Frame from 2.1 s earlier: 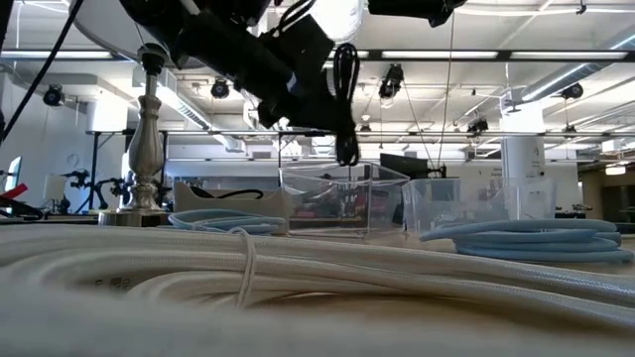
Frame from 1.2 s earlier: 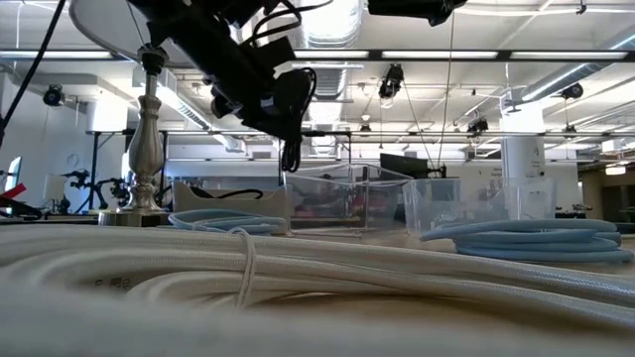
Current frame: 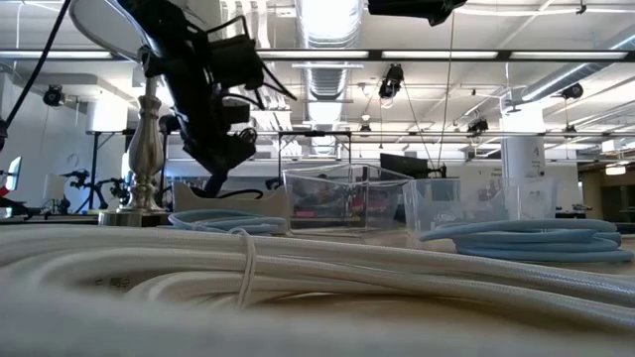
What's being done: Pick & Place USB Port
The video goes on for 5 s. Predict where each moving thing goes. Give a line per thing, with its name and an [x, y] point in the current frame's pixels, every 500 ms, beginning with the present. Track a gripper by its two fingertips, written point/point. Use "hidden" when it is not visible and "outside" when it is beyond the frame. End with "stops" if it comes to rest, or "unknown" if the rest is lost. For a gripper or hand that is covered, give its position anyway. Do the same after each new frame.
black coiled cable: [228, 166] [220, 178] [226, 201] hidden hidden hidden hidden hidden hidden hidden hidden
blue coiled cable: [227, 222] [227, 222] [227, 222] [227, 222] [227, 222] [227, 222] [227, 222] [227, 222] [225, 222] [233, 212] [270, 150]
robot's left gripper: [220, 174]/[223, 176] [209, 186]/[214, 190] [207, 187]/[218, 194] [217, 186]/[229, 192] [243, 182]/[255, 182] [254, 163]/[264, 159] [237, 192]/[247, 187] [238, 230]/[245, 229] [232, 245]/[237, 246] [250, 231]/[252, 231] [298, 142]/[299, 136]
robot's right gripper: [369, 1]/[370, 10] outside/[369, 8] [369, 0]/[369, 8] [369, 1]/[369, 8] [371, 7]/[371, 13] [372, 11]/[372, 18] [372, 10]/[372, 19] [374, 15]/[374, 22] stops

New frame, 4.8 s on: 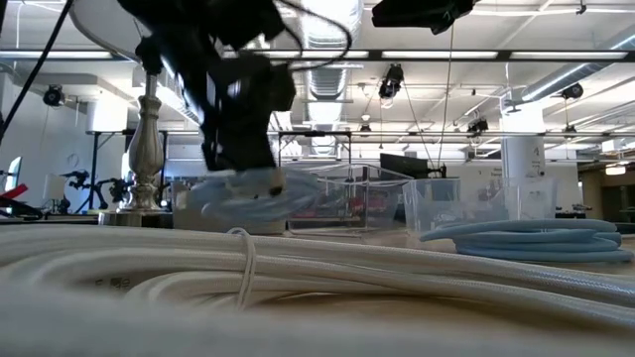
blue coiled cable: [255, 195] [294, 81] [311, 91] [328, 101] [345, 113] [361, 135] [366, 157] [370, 180] [372, 193] [368, 198] [353, 211]
robot's left gripper: [277, 193]/[278, 190] [311, 66]/[312, 59] [333, 43]/[334, 37] [360, 67]/[362, 61] [366, 98]/[368, 94] [383, 123]/[385, 120] [382, 160]/[385, 157] [381, 178]/[384, 176] [376, 185]/[384, 180] [373, 161]/[383, 153] [375, 114]/[383, 103]
robot's right gripper: [374, 15]/[374, 22] [378, 25]/[378, 31] [381, 33]/[380, 37] [404, 61]/[403, 65] [405, 62]/[404, 66] [405, 62]/[404, 66] [406, 64]/[404, 68] [406, 64]/[404, 68] [406, 64]/[404, 67] [407, 65]/[405, 70] [411, 72]/[410, 79]

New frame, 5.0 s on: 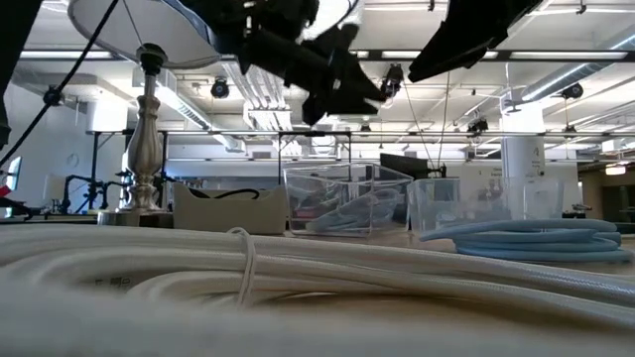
blue coiled cable: [529, 241] [529, 241] [529, 241] [517, 243] [497, 240] [478, 234] [462, 194] [457, 136] [455, 129] [448, 123] [440, 108]
robot's left gripper: [375, 114]/[383, 103] [386, 70]/[392, 56] [384, 64]/[388, 50] [383, 64]/[386, 51] [382, 65]/[386, 52] [382, 66]/[386, 53] [368, 81]/[365, 68] [345, 90]/[325, 86] [347, 114]/[326, 127] [360, 115]/[344, 135] [372, 91]/[357, 110]
robot's right gripper: [411, 72]/[410, 79] [435, 103]/[432, 113] [486, 206]/[484, 214] [466, 235]/[465, 244] [466, 274]/[464, 274] [450, 250]/[450, 250] [461, 184]/[460, 185] [467, 113]/[465, 114] [468, 111]/[466, 113] [457, 98]/[456, 100] [449, 83]/[447, 85]

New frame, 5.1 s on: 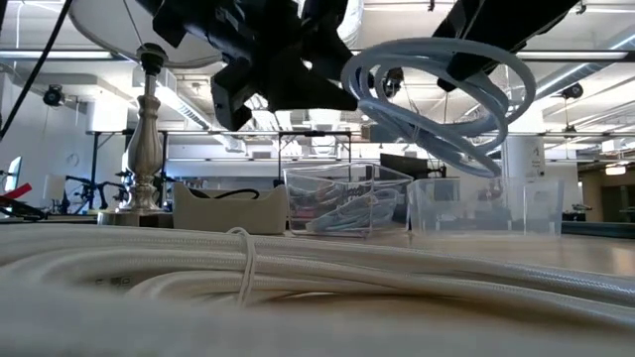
blue coiled cable: [439, 105] [419, 84] [407, 109] [394, 92] [382, 74] [371, 80] [365, 121] [358, 162] [357, 180] [360, 182] [362, 183]
robot's left gripper: [374, 86]/[358, 106] [382, 59]/[366, 80] [372, 77]/[369, 79] [363, 70]/[361, 71] [347, 12]/[347, 13] [342, 75]/[344, 76] [339, 140]/[344, 143] [350, 145]/[356, 150] [356, 122]/[367, 130] [379, 85]/[393, 93] [376, 67]/[384, 65]
robot's right gripper: [447, 79]/[445, 81] [424, 49]/[421, 52] [429, 48]/[417, 64] [473, 92]/[462, 105] [522, 74]/[505, 91] [520, 74]/[503, 91] [520, 75]/[503, 91] [520, 76]/[504, 91] [520, 76]/[504, 92] [522, 77]/[506, 93] outside/[628, 128]

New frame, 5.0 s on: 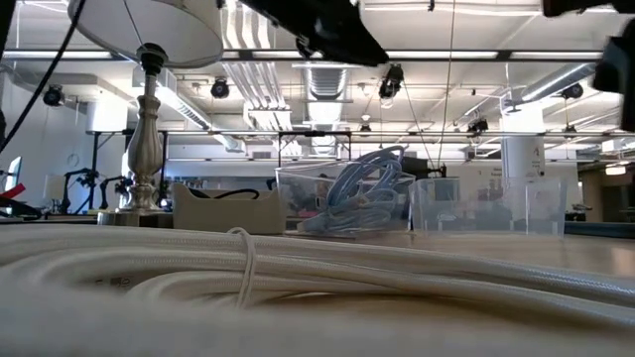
blue coiled cable: hidden hidden hidden hidden hidden hidden hidden [394, 40] [385, 43] [369, 49] [353, 55]
robot's left gripper: [376, 67]/[384, 65] [338, 55]/[344, 52] [336, 55]/[341, 52] [337, 55]/[342, 51] [338, 52]/[343, 49] [344, 48]/[336, 43] [351, 8]/[340, 9] outside outside outside [352, 3]/[351, 4]
robot's right gripper: outside/[628, 128] outside outside outside outside outside outside outside outside outside outside

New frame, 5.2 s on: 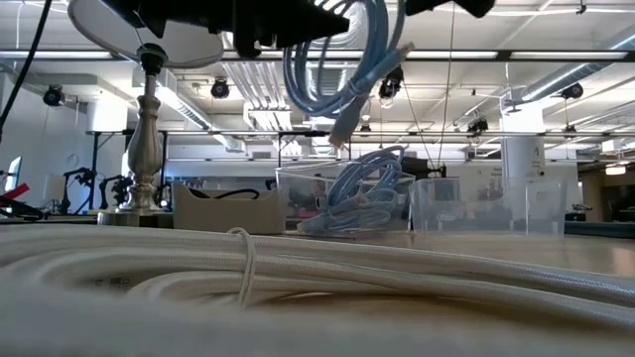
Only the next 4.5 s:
blue coiled cable: [362, 183] [362, 183] [362, 183] [362, 183] [366, 185] [366, 185] [371, 186] [380, 186] stops
blue coiled cable: [347, 58] [342, 94] [336, 130] [330, 167] [340, 164] [342, 158] [341, 164] [345, 167] stops
robot's left gripper: [349, 27]/[349, 27] [315, 51]/[316, 52] [297, 104]/[299, 105] [331, 139]/[334, 143] [343, 130]/[348, 141] [361, 111]/[369, 125] [355, 148]/[363, 160] [376, 138]/[386, 147] [391, 137]/[399, 136] [322, 102]/[319, 96]
robot's right gripper: outside/[404, 11] [420, 6]/[422, 21] [407, 11]/[411, 20] [415, 34]/[418, 41] [416, 35]/[419, 41] [417, 36]/[419, 42] [417, 36]/[419, 42] [417, 36]/[419, 42] [417, 37]/[420, 44] [423, 49]/[425, 55]

